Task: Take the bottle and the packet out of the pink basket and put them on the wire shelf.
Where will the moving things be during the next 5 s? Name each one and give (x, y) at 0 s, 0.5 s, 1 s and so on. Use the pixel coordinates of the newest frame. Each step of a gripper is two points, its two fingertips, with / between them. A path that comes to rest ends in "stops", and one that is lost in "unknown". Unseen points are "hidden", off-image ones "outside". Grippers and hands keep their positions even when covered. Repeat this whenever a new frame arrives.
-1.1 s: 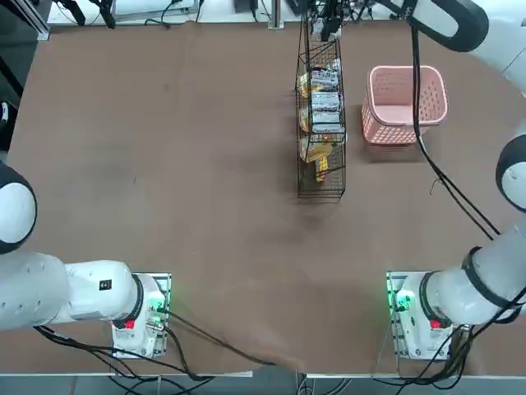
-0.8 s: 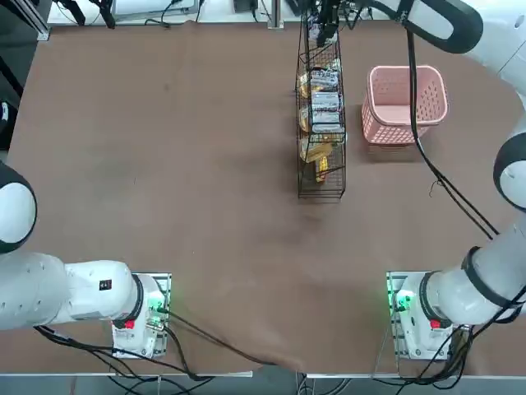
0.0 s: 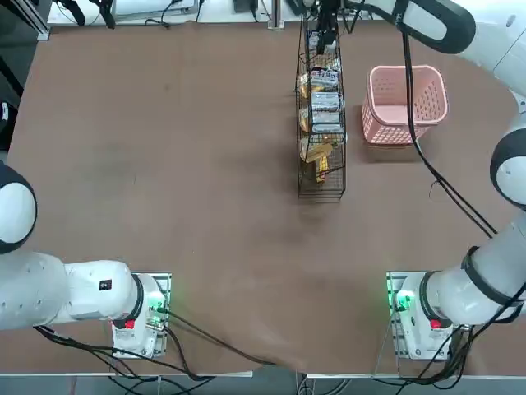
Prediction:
right gripper: (320, 53)/(322, 37) (321, 58)/(324, 41) (321, 58)/(324, 42) (322, 60)/(324, 39) (331, 51)/(334, 28) (354, 31)/(356, 12) (381, 15)/(383, 0) outside outside outside outside

